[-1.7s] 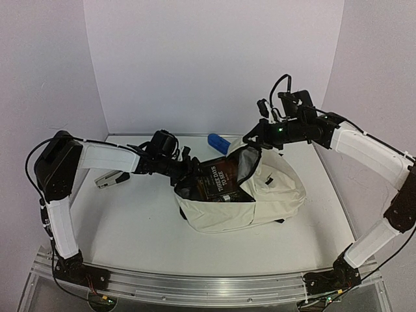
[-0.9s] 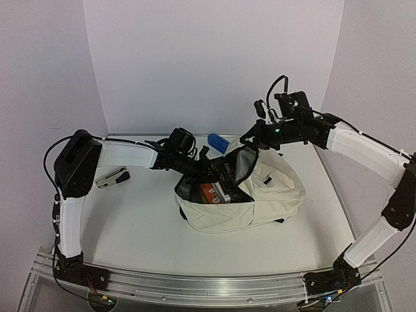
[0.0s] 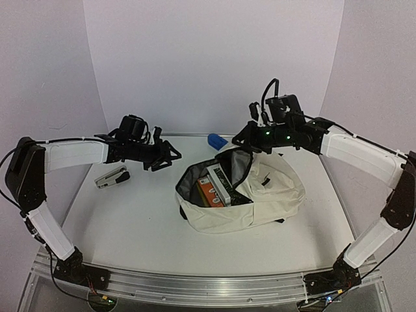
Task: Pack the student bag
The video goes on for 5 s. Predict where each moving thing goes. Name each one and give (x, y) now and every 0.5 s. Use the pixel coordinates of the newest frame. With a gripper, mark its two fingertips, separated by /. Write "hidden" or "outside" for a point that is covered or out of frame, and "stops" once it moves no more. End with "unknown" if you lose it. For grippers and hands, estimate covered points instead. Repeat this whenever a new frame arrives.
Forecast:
cream backpack: (240, 190) (240, 191) (240, 192) (236, 191) (230, 190) (222, 189) stops
left gripper: (181, 156)/(172, 164) (177, 164)/(166, 174) (176, 174)/(163, 185) (174, 180)/(166, 187) (167, 179)/(164, 182) (166, 164)/(155, 173) (182, 178)/(170, 187) (183, 184)/(177, 188) (186, 183)/(181, 186) (193, 185)/(189, 188) (191, 187)/(188, 191)
right gripper: (232, 140)/(234, 143) (218, 140)/(224, 148) (217, 139)/(224, 150) (238, 143)/(245, 153) (238, 155)/(246, 164) (200, 191)/(211, 199) (196, 210)/(206, 215) (200, 224)/(209, 226) (206, 231)/(216, 233) (227, 219)/(234, 223) (258, 193)/(263, 199)

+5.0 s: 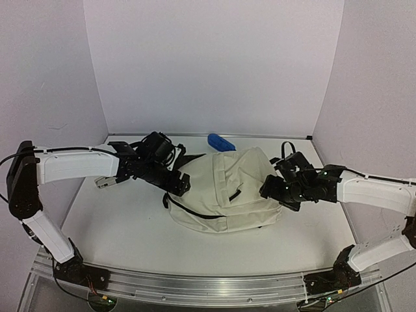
cream backpack: (224, 190) (224, 190) (216, 186) (203, 192) (199, 195) (198, 195) (198, 195) (197, 195) (196, 196) (200, 196) (209, 197)
orange book: hidden hidden hidden hidden hidden hidden hidden (198, 217) (194, 216) (200, 216) (220, 216)
blue glasses case: (221, 144) (221, 144) (217, 141) (202, 136) (198, 135) stops
left gripper: (190, 187)/(187, 190) (183, 180)/(180, 183) (172, 189)/(170, 191) (179, 203)/(177, 205) (197, 213)/(195, 216) (215, 221)/(212, 224) (205, 220)/(202, 223) (185, 214)/(182, 216) (181, 210)/(178, 213) (187, 210)/(183, 212) (204, 212)/(201, 215)
right gripper: (260, 192)/(265, 198) (268, 204)/(270, 208) (254, 189)/(256, 193) (238, 173)/(239, 178) (235, 170)/(238, 176) (236, 173)/(241, 180) (230, 182)/(235, 189) (218, 196)/(223, 204) (206, 201)/(213, 209) (202, 199)/(217, 208) (235, 191)/(250, 204)

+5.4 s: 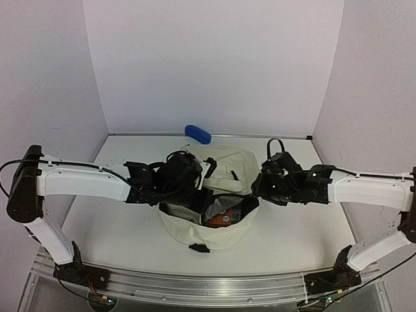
left gripper: (206, 211)/(203, 213) (206, 211)/(203, 213) (206, 211)/(204, 213) (209, 209)/(205, 212) (224, 194)/(213, 201) (238, 189)/(227, 195) (253, 184)/(242, 189) (254, 176)/(245, 182) (251, 170)/(243, 176) (230, 169)/(223, 174) (219, 177)/(213, 180)
right gripper: (252, 189)/(255, 196) (242, 195)/(247, 203) (242, 202)/(246, 207) (239, 204)/(242, 207) (248, 201)/(250, 204) (250, 206)/(252, 209) (253, 210)/(255, 213) (238, 222)/(240, 225) (225, 232)/(228, 234) (223, 229)/(226, 232) (218, 230)/(221, 232)

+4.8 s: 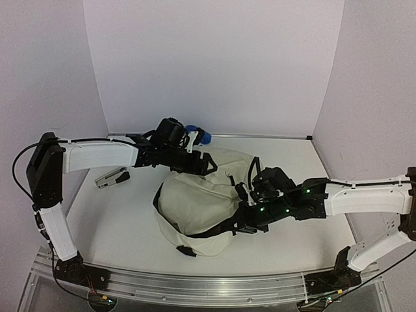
left gripper: (217, 168)/(211, 173) (221, 189)/(215, 191) (223, 198)/(215, 199) (218, 181)/(208, 186) (175, 186)/(168, 190) (178, 200)/(170, 202) (205, 217)/(195, 218) (210, 224)/(200, 226) (210, 228)/(203, 231) (211, 235)/(206, 237) (211, 235)/(209, 237)
right gripper: (222, 228)/(224, 230) (212, 233)/(215, 236) (205, 225)/(212, 229) (205, 188)/(224, 200) (238, 182)/(248, 190) (249, 181)/(256, 188) (249, 183)/(256, 190) stops

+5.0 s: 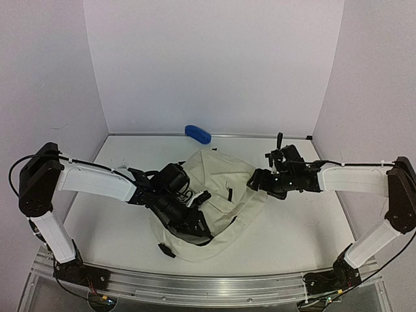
cream backpack: (203, 203) (203, 203) (203, 203) (206, 200) (212, 195) (218, 189) (220, 184) (220, 180) stops
left gripper: (211, 235)/(209, 237) (214, 229)/(212, 232) (216, 228)/(214, 231) (212, 223)/(210, 226) (199, 215)/(197, 218) (186, 208)/(184, 210) (175, 197)/(173, 200) (164, 185)/(163, 187) (164, 185)/(163, 187) (164, 184)/(162, 186) (163, 182)/(161, 184)
right gripper: (246, 184)/(255, 190) (249, 186)/(257, 191) (253, 187)/(259, 191) (260, 187)/(262, 190) (265, 185)/(267, 188) (269, 182)/(271, 185) (272, 172)/(274, 178) (272, 155)/(277, 167) (217, 171)/(231, 186) (182, 197)/(197, 210) (178, 201)/(196, 216)

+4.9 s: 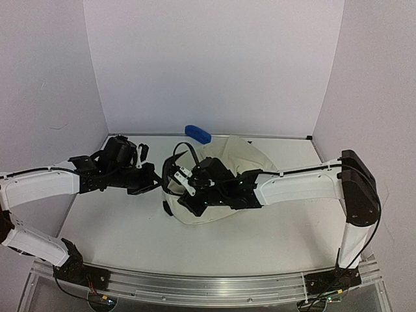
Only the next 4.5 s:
cream backpack: (219, 180) (218, 179) (219, 182) (220, 185) (219, 190) (218, 197) stops
left gripper: (163, 182)/(162, 184) (161, 181)/(160, 183) (161, 173)/(159, 175) (160, 165)/(159, 167) (162, 162)/(160, 164) (164, 162)/(163, 164) (161, 160)/(160, 162) (156, 158)/(155, 160) stops
right gripper: (177, 201)/(196, 216) (181, 201)/(195, 216) (187, 206)/(200, 223) (192, 210)/(206, 229) (192, 220)/(208, 238) (191, 232)/(208, 247) (180, 218)/(192, 230) (164, 195)/(169, 204) (161, 194)/(166, 201) (172, 201)/(176, 206)

